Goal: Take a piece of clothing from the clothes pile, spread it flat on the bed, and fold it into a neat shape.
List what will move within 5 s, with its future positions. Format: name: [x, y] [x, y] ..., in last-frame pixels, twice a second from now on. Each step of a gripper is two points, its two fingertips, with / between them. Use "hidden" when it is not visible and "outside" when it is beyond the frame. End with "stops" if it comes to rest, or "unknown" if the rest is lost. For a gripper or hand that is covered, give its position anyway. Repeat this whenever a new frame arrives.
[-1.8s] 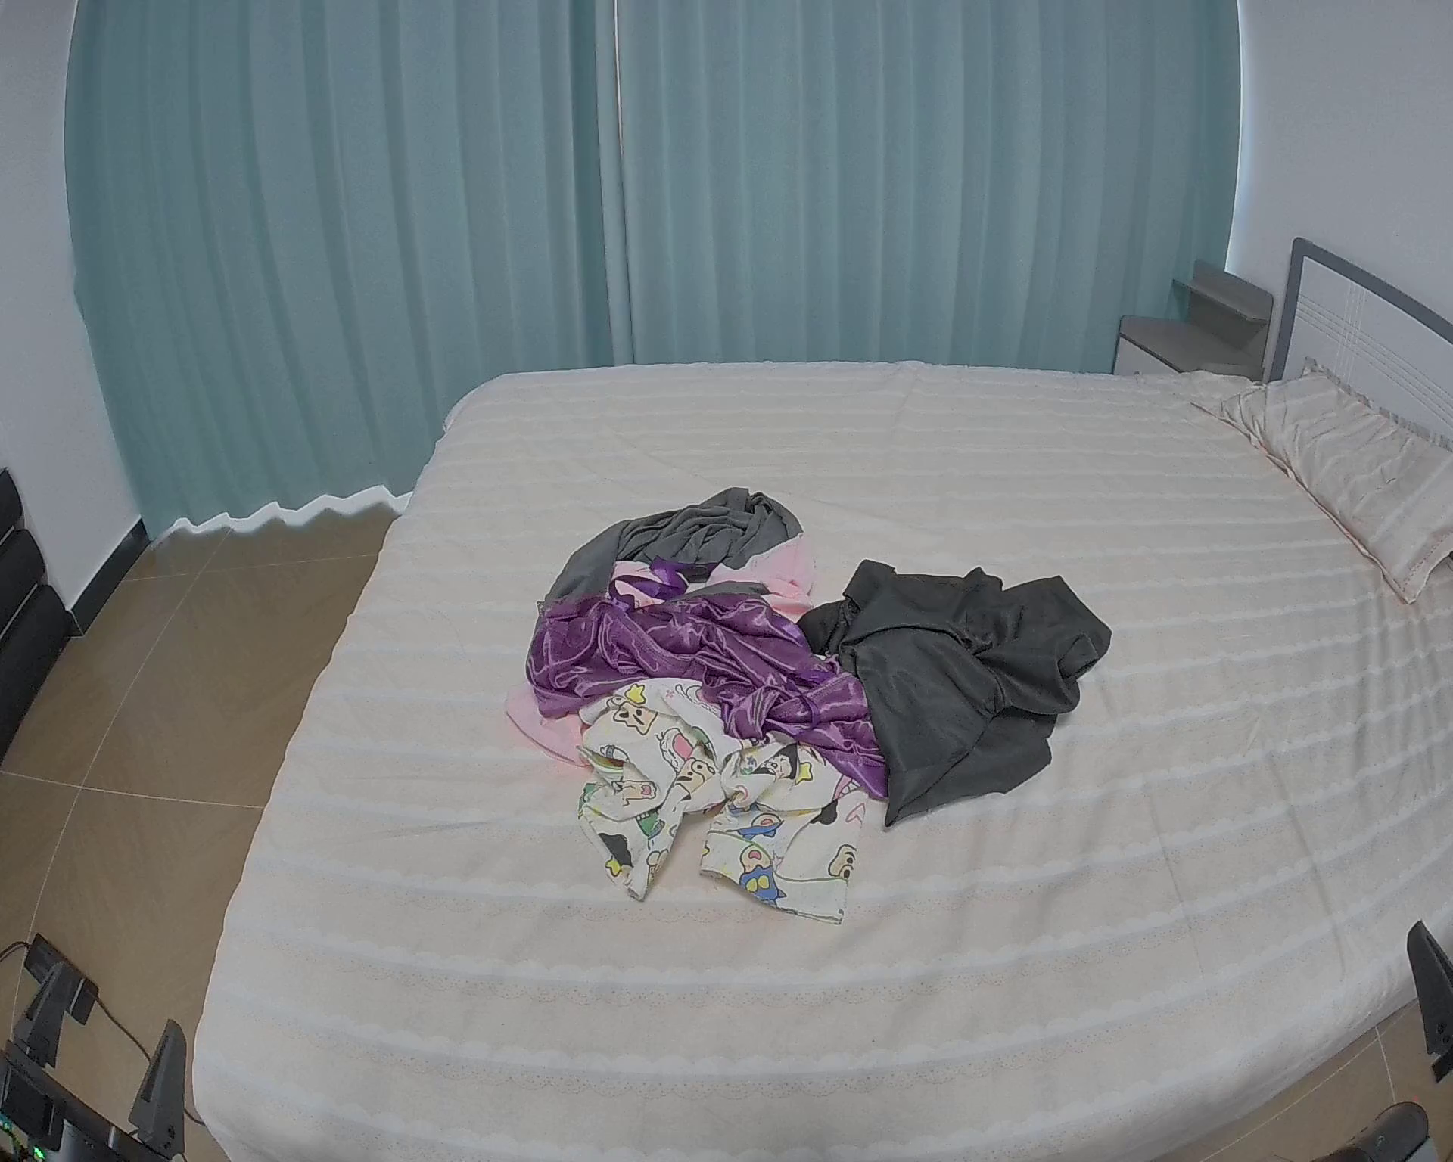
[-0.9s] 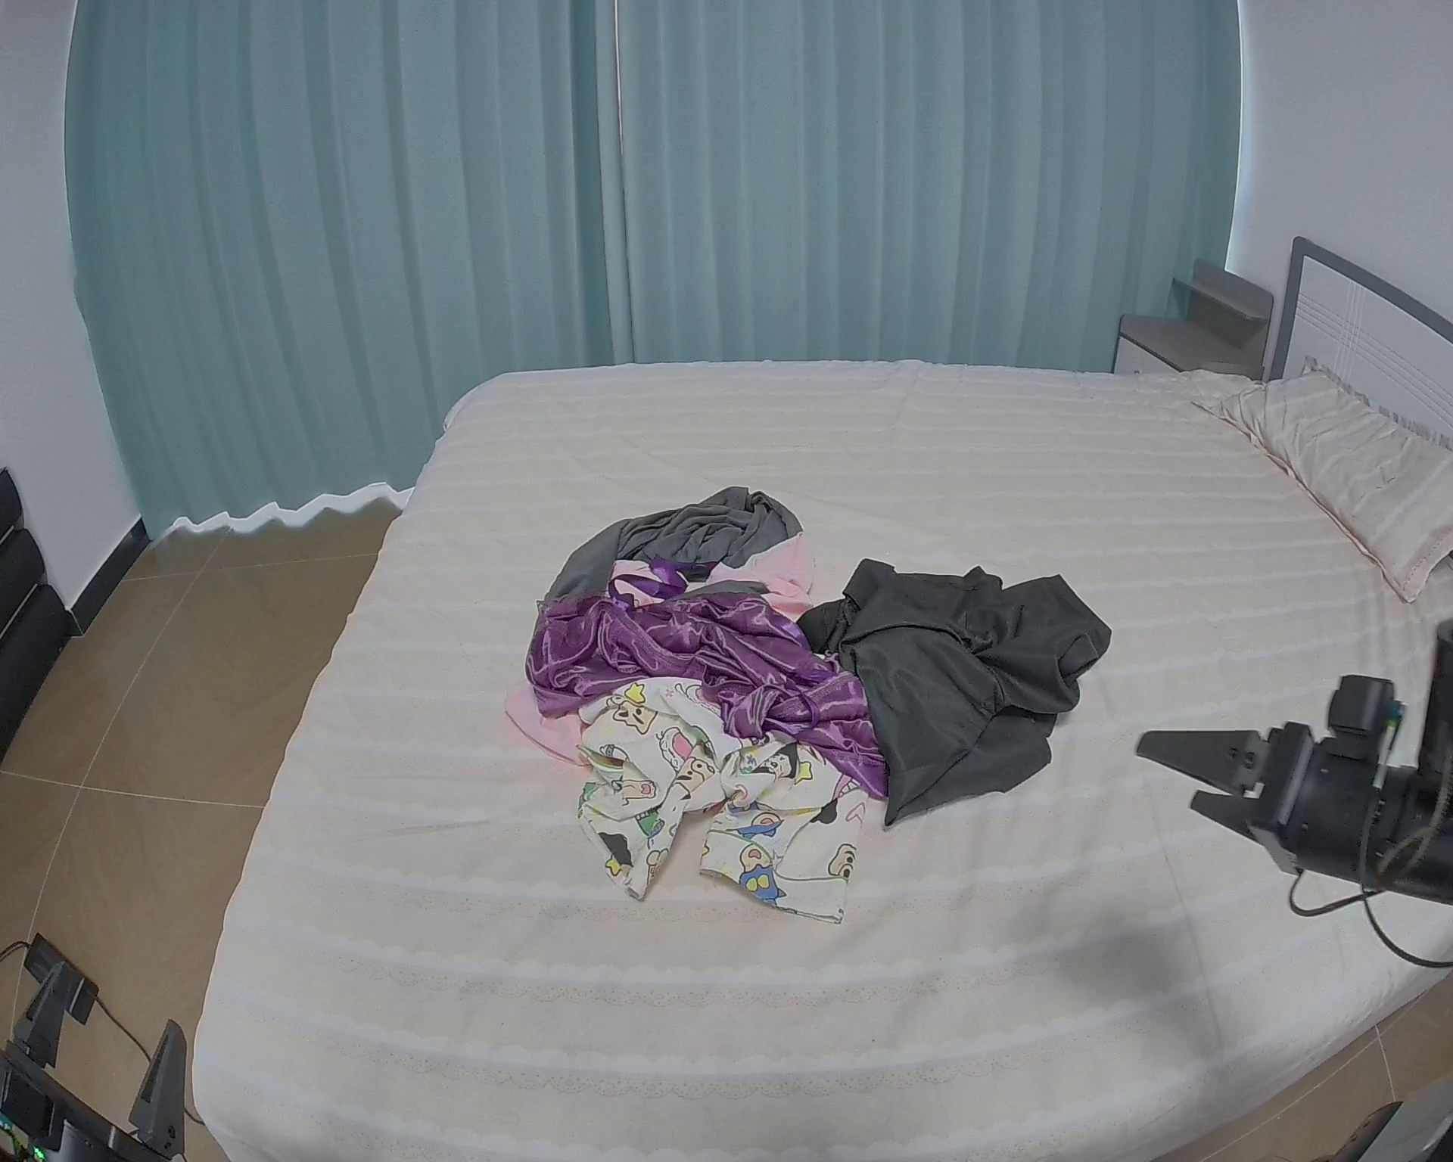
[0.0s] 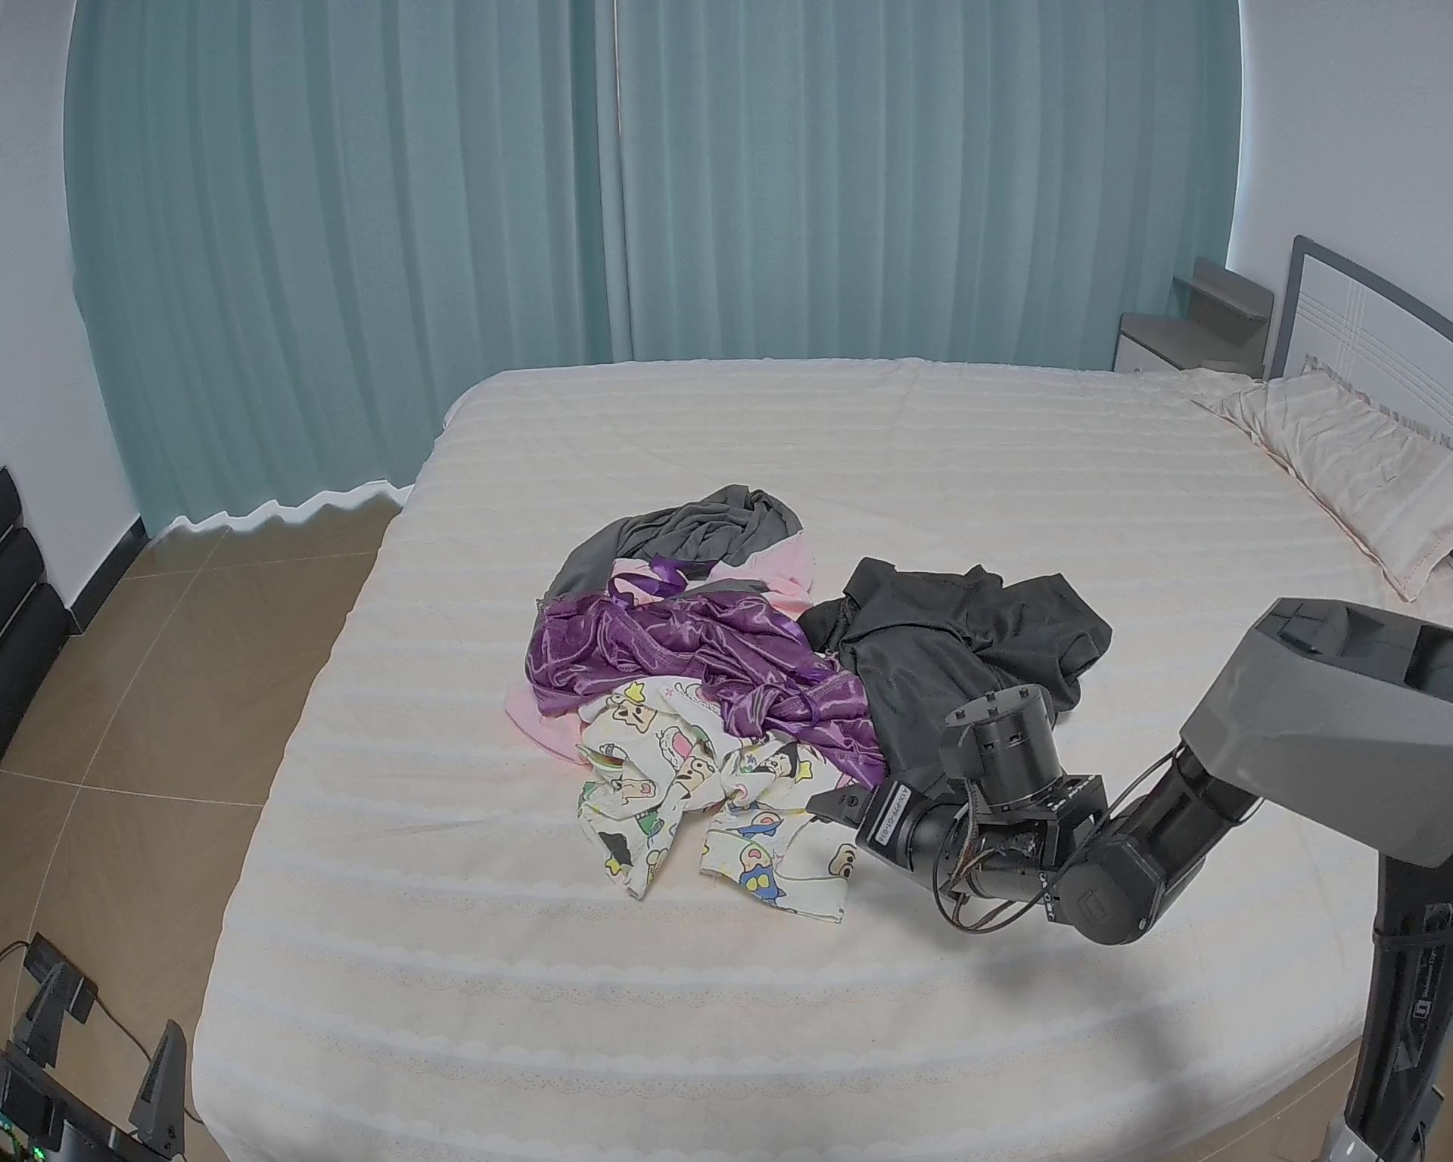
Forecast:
white cartoon-print shirt: [717, 790] [717, 790] [717, 790] [717, 788] [735, 799] [756, 814] stops
robot's right gripper: [815, 804]/[898, 858] [776, 843]/[868, 881] [711, 846]/[806, 871] [747, 863]/[755, 865] [794, 897]/[799, 898] [900, 987]/[905, 986] [867, 993]/[934, 989] [884, 941]/[982, 938] [870, 925]/[967, 924] [778, 943]/[880, 934] [833, 949]/[841, 948]

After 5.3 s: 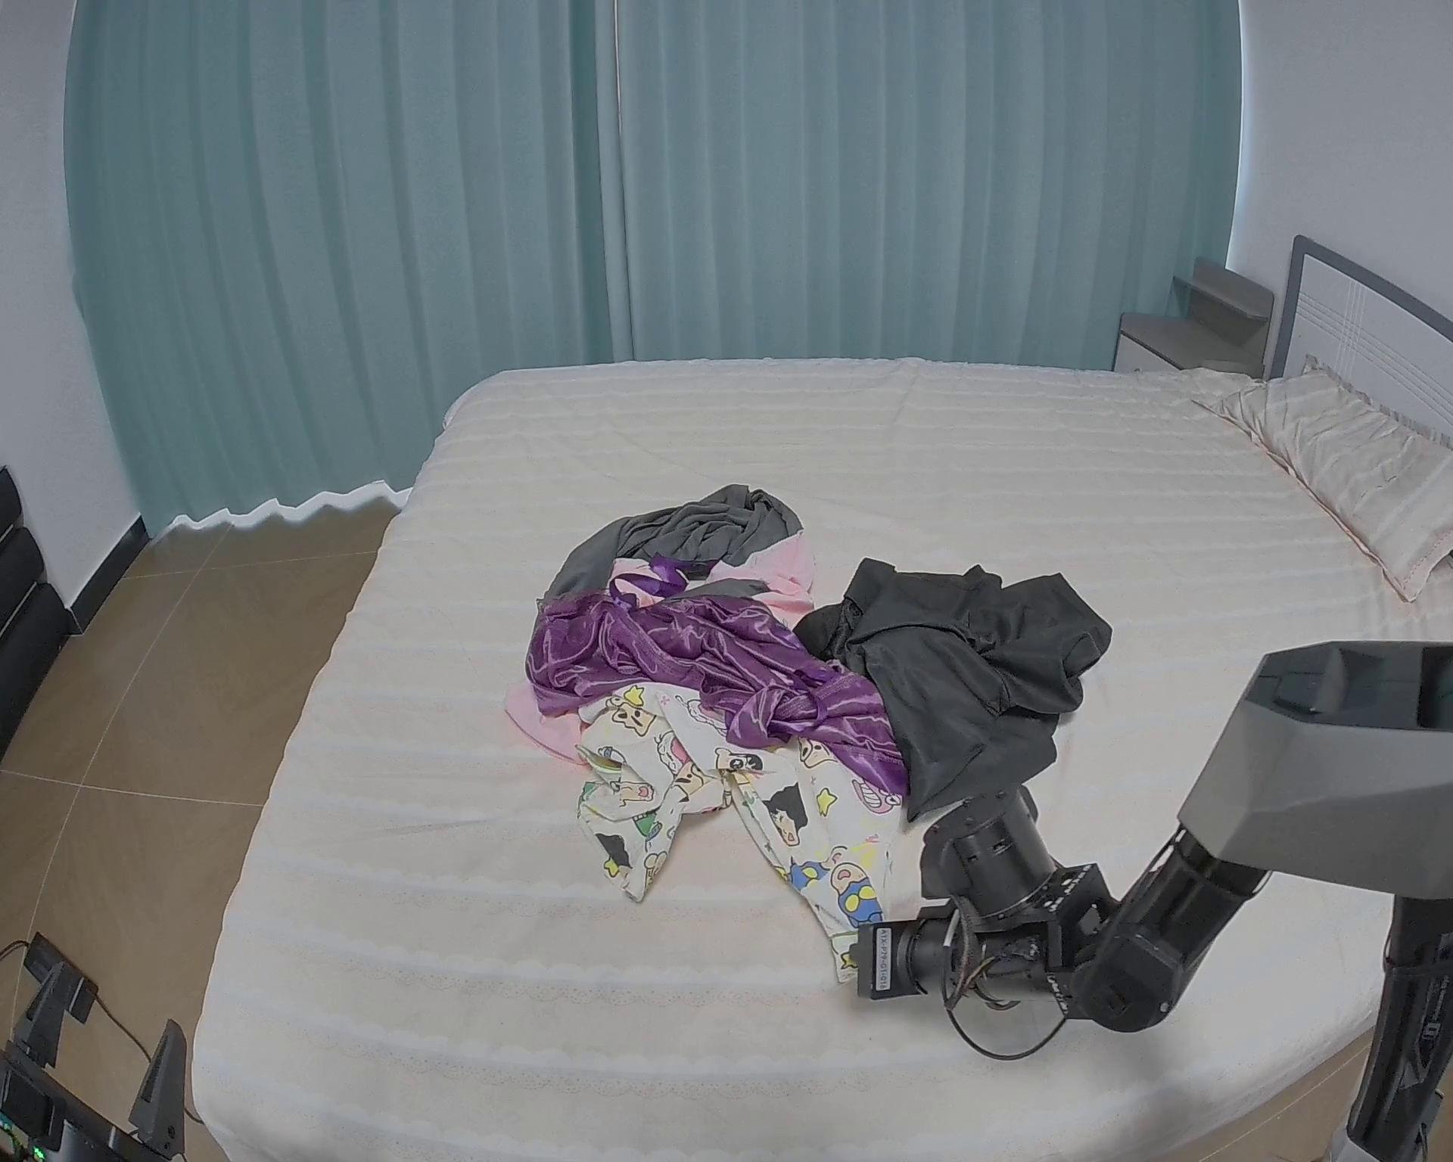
white cartoon-print shirt: [761, 817] [776, 812] [805, 802] [825, 785] [822, 778] [824, 778] [828, 776] [836, 780] [831, 725] [804, 713] [808, 793]
robot's left gripper: [69, 968]/[172, 1023] [69, 967]/[172, 1023] [19, 909]/[113, 975] [187, 831]/[282, 940] [443, 864]/[541, 948] [545, 883]/[644, 949] [576, 856]/[674, 904] [617, 877]/[621, 879] [539, 703]/[544, 703] [437, 442]/[443, 439] [521, 677]/[526, 674]
robot's right gripper: [855, 950]/[863, 949] [929, 903]/[936, 903] [1026, 812]/[1031, 812] [1057, 689]/[1061, 690] [1048, 664]/[1052, 666] [1050, 659]/[1054, 661] [1059, 658]/[1063, 660] [1073, 673]/[1077, 675] [1089, 582]/[1094, 586] [1146, 385]/[1149, 392] [1008, 649]/[1012, 655]

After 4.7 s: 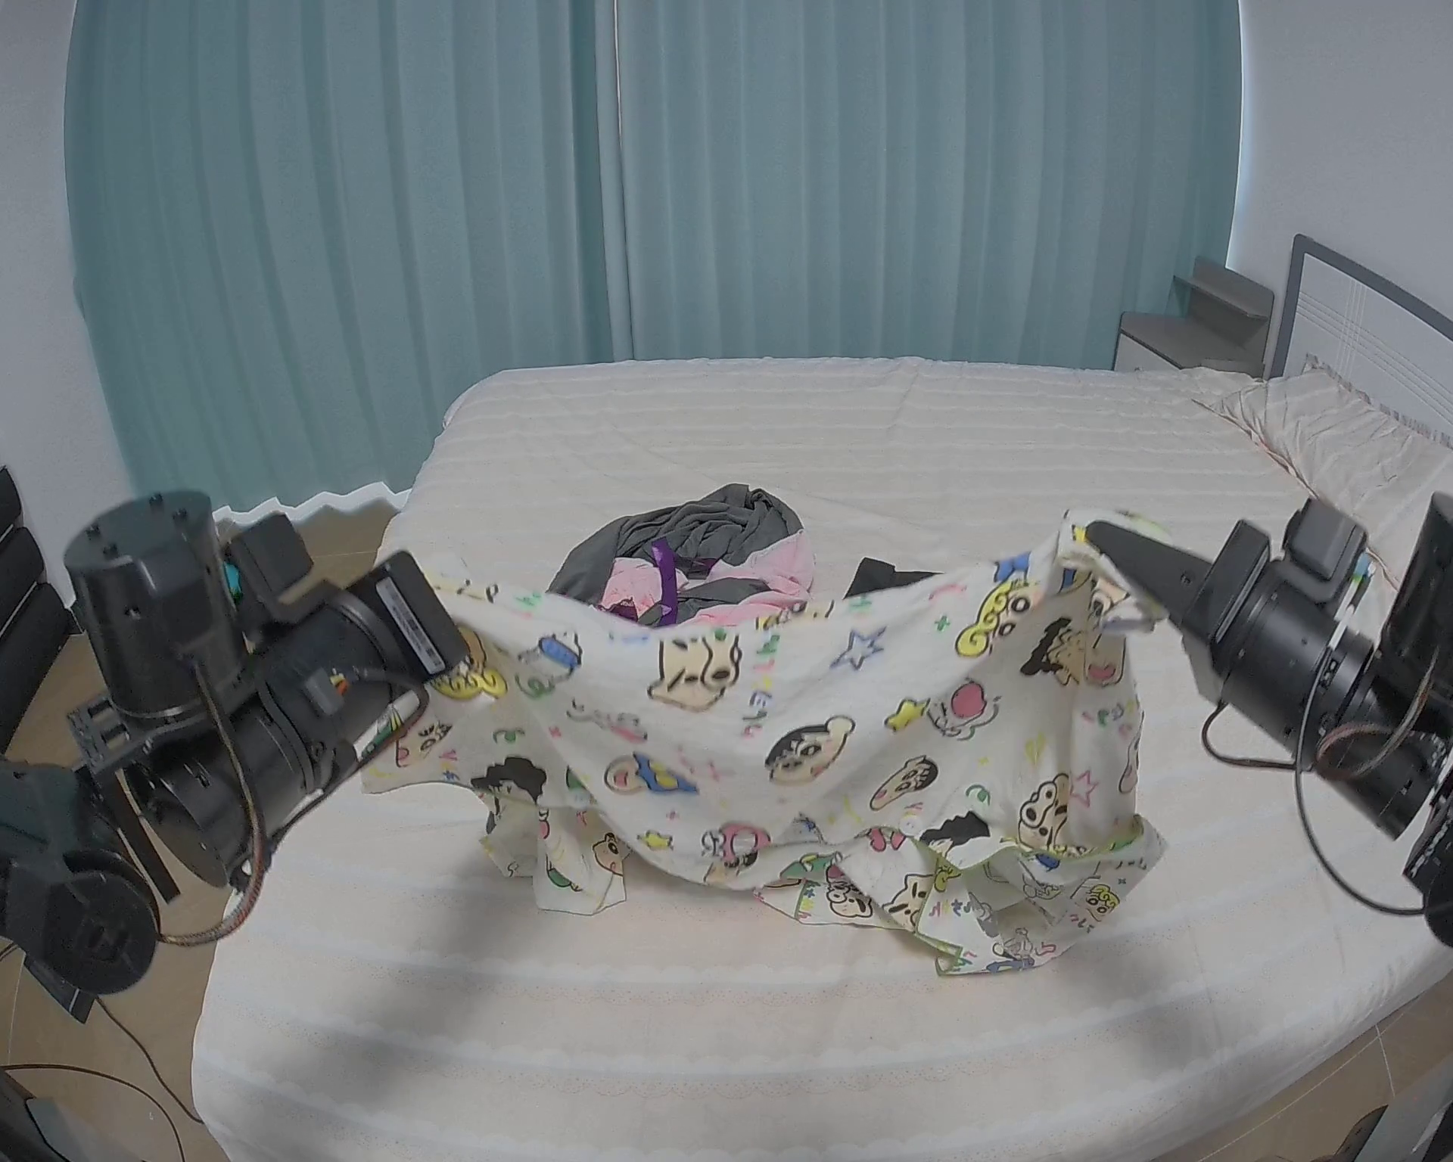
white cartoon-print shirt: [795, 744] [817, 826] [817, 782] [814, 800] [813, 813] [813, 804] [805, 809] [787, 821] [760, 822] [746, 827] [741, 834]
purple satin garment: [706, 685] [706, 685] [706, 685] [706, 687] [706, 681] [703, 674] [647, 674] [555, 672] [458, 672] [366, 674] [291, 676]
robot's left gripper: [452, 572]/[456, 569] [540, 673]/[545, 671] [566, 546]/[572, 542] [578, 691]/[583, 687] [588, 705]/[593, 702] [591, 701]/[596, 697] [604, 687]/[609, 683] [612, 692]/[617, 688] [612, 684]/[617, 681] [614, 676]/[619, 672] [616, 668]/[621, 664]
robot's right gripper: [1092, 537]/[1096, 543] [984, 636]/[988, 642] [1018, 464]/[1021, 471] [1019, 652]/[1022, 658] [1018, 656]/[1021, 662] [1030, 641]/[1033, 647] [1035, 642]/[1038, 648] [1045, 635]/[1048, 641] [1045, 630]/[1048, 636] [1053, 616]/[1057, 622] [1061, 608]/[1064, 614]

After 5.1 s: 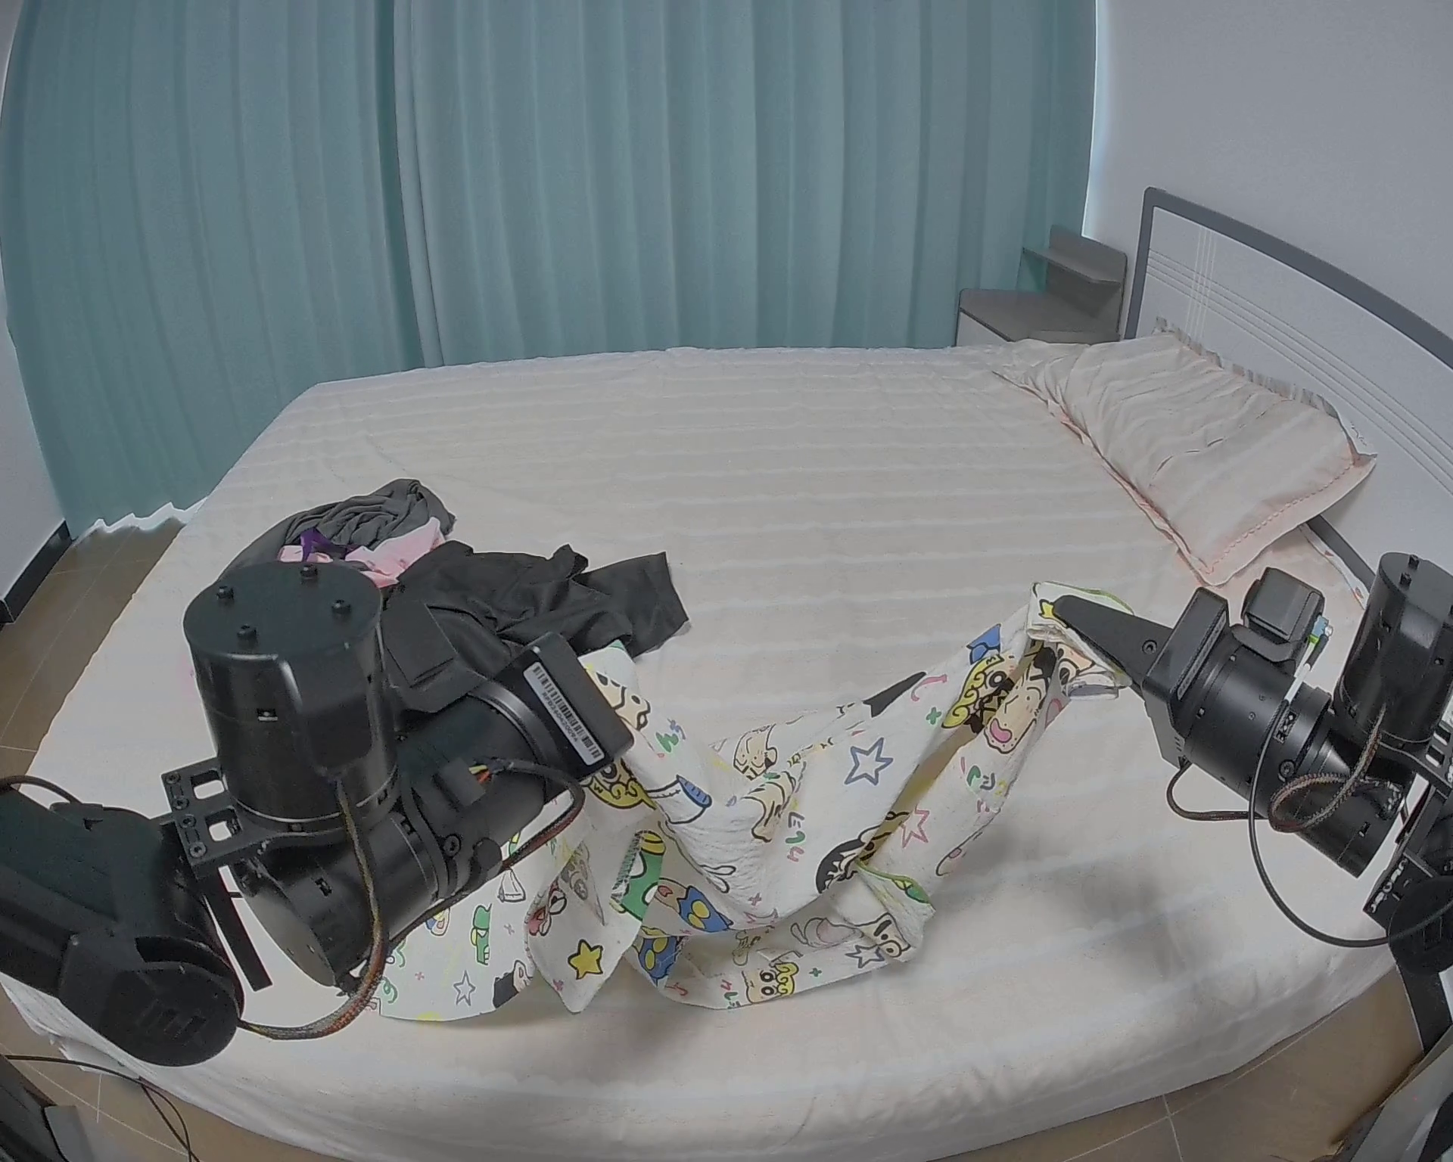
white cartoon-print shirt: [740, 835] [741, 832] [742, 829] [745, 825] [756, 819] [769, 816] [783, 814] [792, 801] [778, 741] [773, 739] [773, 793]
purple satin garment: [277, 676] [236, 680] [196, 683] [162, 682] [157, 667] [169, 634] [194, 591] [211, 558] [200, 566] [182, 594] [156, 643]
robot's left gripper: [617, 667]/[622, 663] [612, 658]/[617, 654] [610, 650]/[615, 646] [595, 643]/[600, 639] [578, 657]/[583, 653] [518, 669]/[522, 665] [352, 576]/[355, 570] [328, 559]/[331, 554] [418, 561]/[422, 557] [439, 539]/[443, 535] [480, 542]/[484, 538]
robot's right gripper: [1063, 607]/[1066, 613] [1068, 600]/[1072, 606] [1072, 593]/[1075, 599] [1077, 595]/[1080, 601] [1095, 592]/[1097, 598] [1151, 620]/[1150, 625] [1332, 546]/[1323, 551] [1219, 415]/[1215, 422] [1108, 411]/[1109, 418] [1088, 400]/[1089, 407] [1073, 405]/[1075, 411]

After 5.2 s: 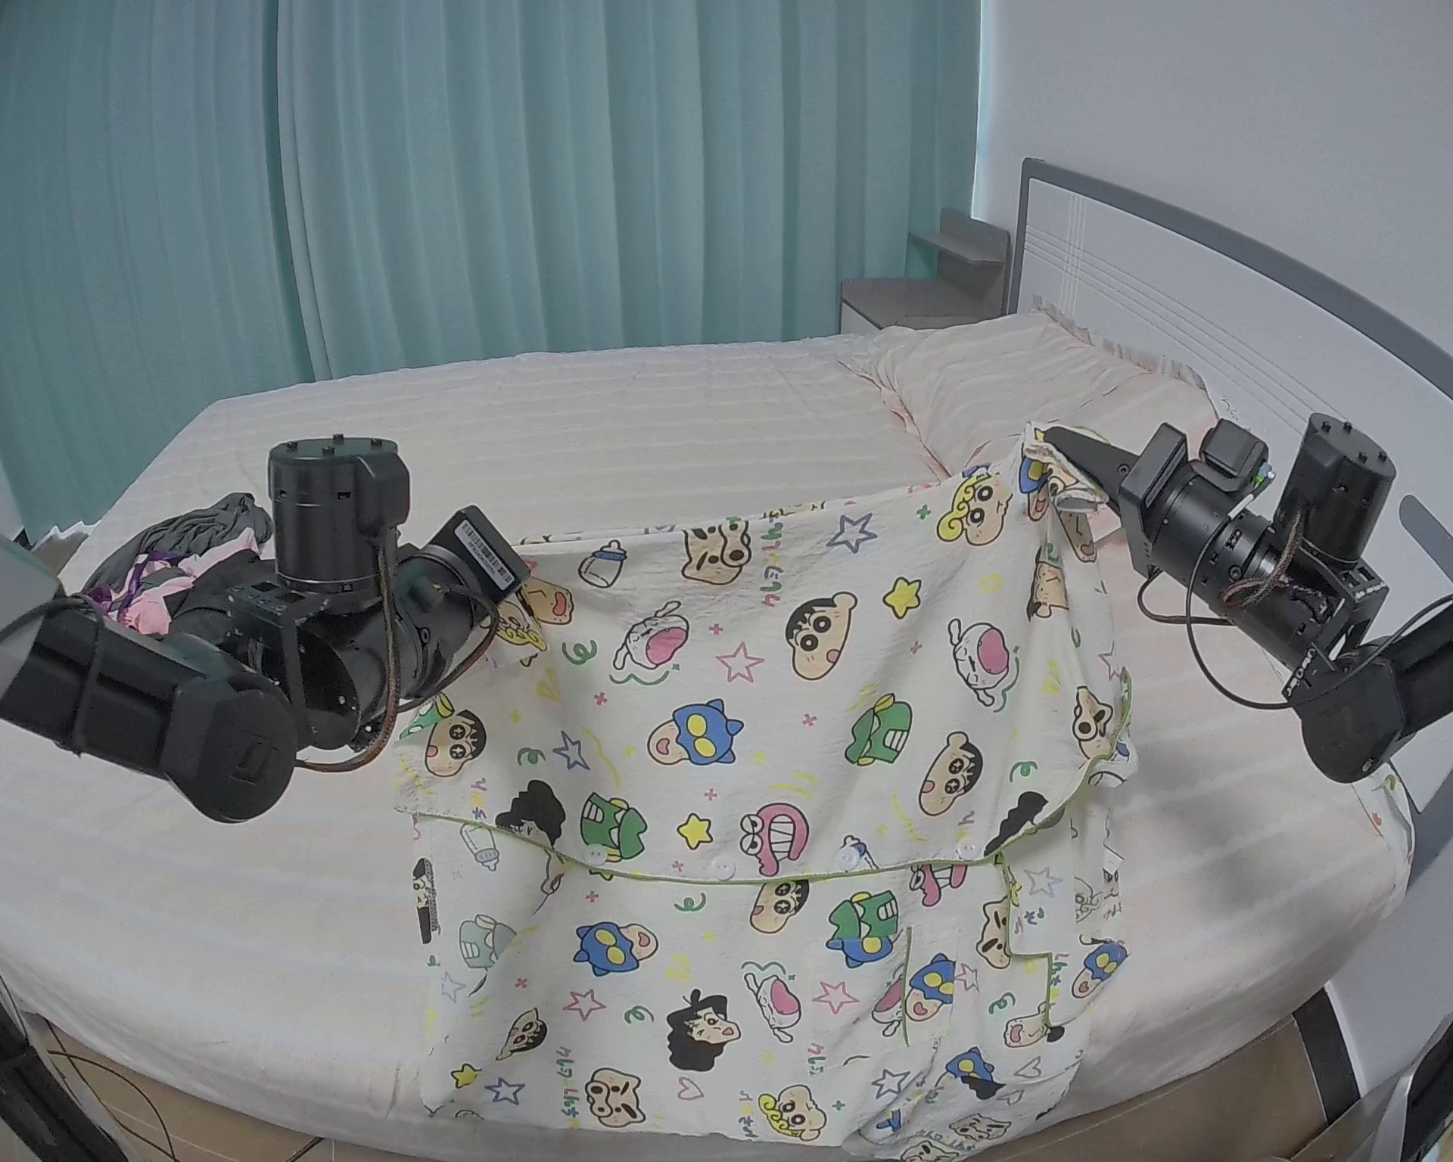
white cartoon-print shirt: [772, 819] [770, 878] [770, 906] [770, 919] [768, 930] stops
purple satin garment: [145, 665] [132, 704] [120, 717] stops
robot's left gripper: [495, 568]/[499, 564] [520, 635]/[524, 632] [532, 666]/[536, 662] [539, 700]/[552, 689] [477, 736]/[548, 668] [420, 718]/[486, 641] [387, 772]/[447, 679] [379, 884]/[426, 781] [374, 910]/[420, 808] stops
robot's right gripper: [1053, 441]/[1056, 447] [1017, 510]/[1020, 515] [1000, 542]/[1003, 547] [980, 582]/[983, 586] [944, 563]/[995, 624] [1010, 582]/[1061, 647] [1094, 715]/[1144, 777] [1108, 860]/[1162, 894] [1073, 920]/[1128, 947] [1054, 942]/[1110, 968] [1091, 915]/[1144, 948]

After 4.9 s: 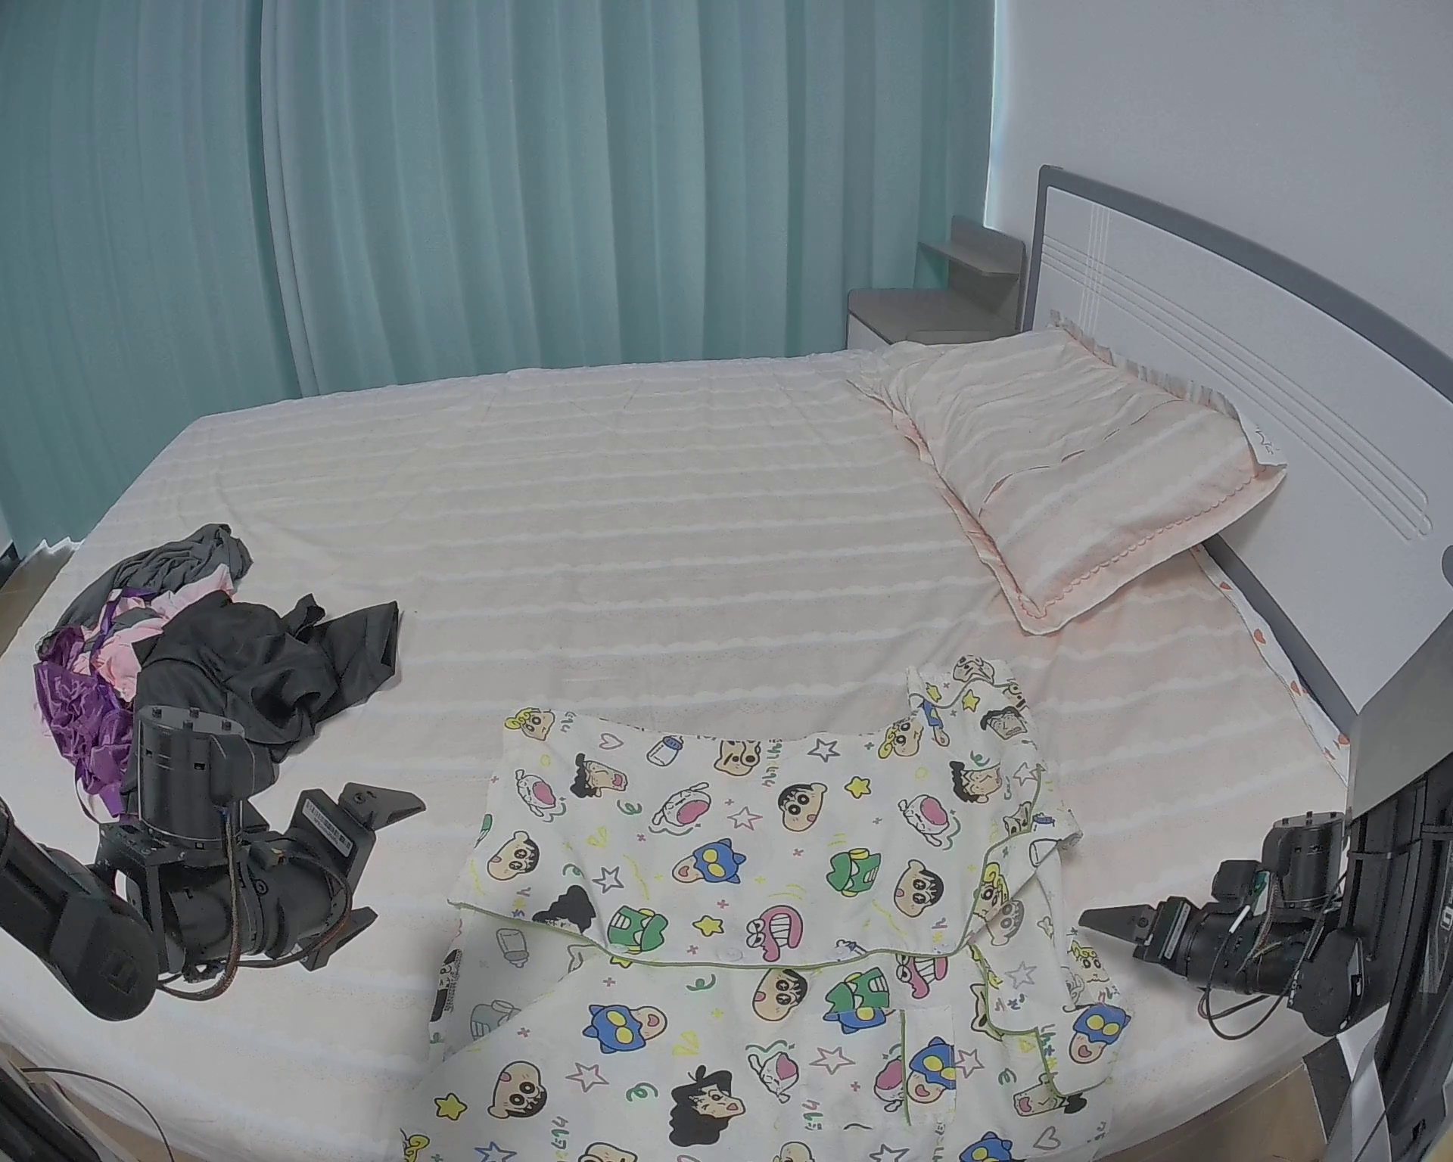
white cartoon-print shirt: [767, 937] [767, 937] [767, 937] [773, 937] [779, 937] [788, 937] [799, 937] stops
robot's right gripper: [1085, 920]/[1137, 953] [1081, 938]/[1146, 959] [1039, 968]/[1117, 975] [1056, 969]/[1066, 971] [1099, 936]/[1103, 937] [1162, 885]/[1166, 887] [1180, 860]/[1192, 868] [1171, 797]/[1231, 835] [1131, 829]/[1201, 823] [1092, 837]/[1164, 813] [1087, 827]/[1122, 815]

